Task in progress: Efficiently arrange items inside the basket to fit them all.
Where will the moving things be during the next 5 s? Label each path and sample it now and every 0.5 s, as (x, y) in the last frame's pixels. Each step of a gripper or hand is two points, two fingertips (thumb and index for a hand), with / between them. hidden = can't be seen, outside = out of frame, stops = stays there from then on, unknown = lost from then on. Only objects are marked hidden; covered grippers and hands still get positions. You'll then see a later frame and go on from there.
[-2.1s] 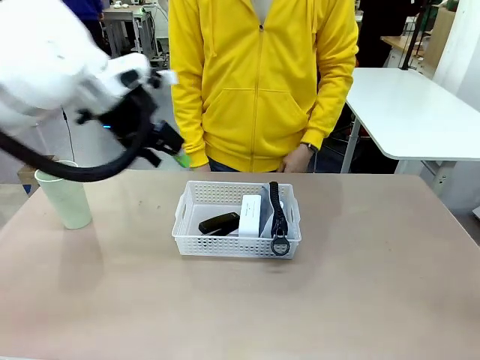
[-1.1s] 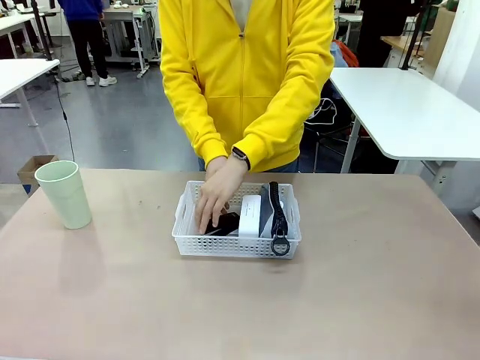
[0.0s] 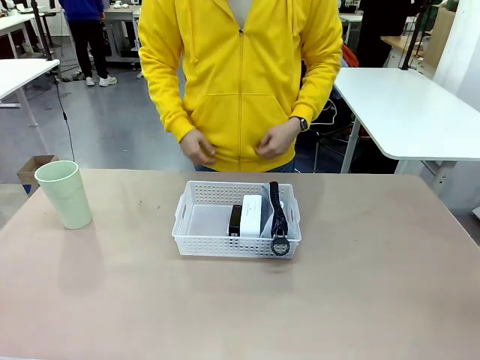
hand on the left: (215, 152)/(214, 162) (200, 169)/(197, 178) (186, 185)/(181, 194) (188, 186)/(183, 195) (194, 186)/(189, 195) (212, 186)/(206, 195) (217, 186)/(212, 195) stops
hand on the right: (258, 147)/(257, 154) (269, 162)/(270, 171) (281, 178)/(284, 187) (281, 179)/(285, 189) (284, 180)/(288, 190) (297, 179)/(300, 189) (301, 180)/(304, 189) (301, 180)/(304, 189) (299, 179)/(302, 189) stops
robot's left gripper: outside outside outside outside outside outside outside/(2, 233) outside/(1, 232) (10, 259)/(31, 232) (30, 263)/(46, 237) (35, 244)/(38, 222)

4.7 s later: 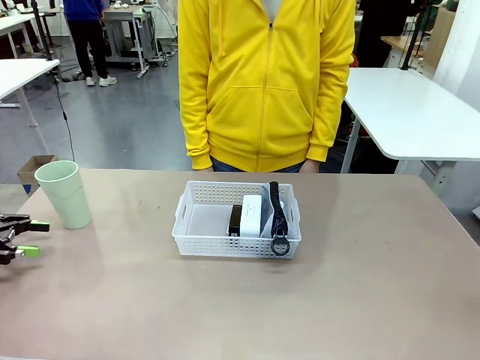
pale green plastic cup: (65, 194) (65, 194) (65, 194) (65, 194) (65, 194) (65, 194) (66, 193) (67, 191) (41, 191) (0, 218) (7, 214)
robot's left gripper: (36, 254)/(46, 230) (40, 235)/(39, 214) (52, 224)/(51, 204) (58, 221)/(56, 200) (67, 215)/(65, 194) (71, 213)/(70, 193) (75, 203)/(73, 183) (80, 195)/(79, 187) (60, 191)/(61, 188) outside (7, 229)/(15, 201)

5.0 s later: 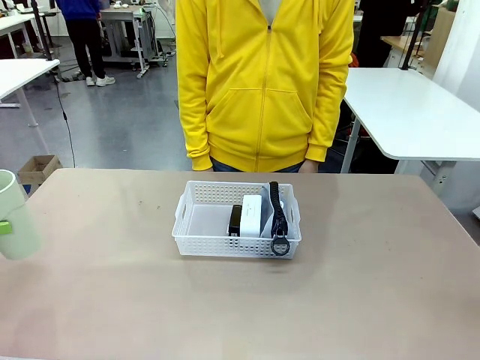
pale green plastic cup: (7, 214) (85, 168) (133, 156) (181, 144) (184, 161) (193, 171) (203, 181) (208, 192) (207, 207) (207, 219) (207, 222)
robot's left gripper: (7, 229)/(15, 201) (102, 178)/(104, 156) (191, 143)/(187, 147) (193, 138)/(189, 146) (197, 152)/(187, 172) (230, 171)/(200, 178) (223, 188)/(191, 186) (229, 185)/(197, 184) (225, 210)/(194, 210) (225, 218)/(195, 217) (226, 219)/(194, 218)

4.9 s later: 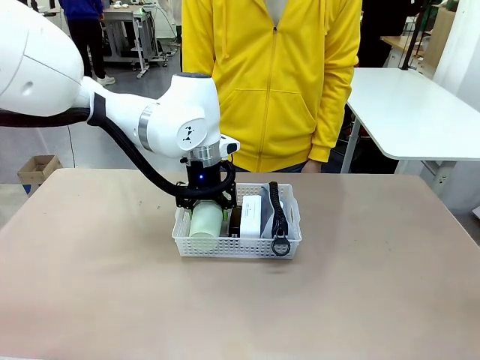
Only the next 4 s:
hand on the right: (300, 178)/(303, 188) (297, 177)/(300, 187) (294, 177)/(297, 187) stops
robot's left gripper: (226, 219)/(194, 218) (226, 214)/(193, 214) (224, 178)/(190, 186) (211, 149)/(180, 164) (210, 152)/(184, 164) (205, 144)/(182, 160) (90, 161)/(80, 196) (47, 145)/(59, 181) (42, 147)/(53, 184)

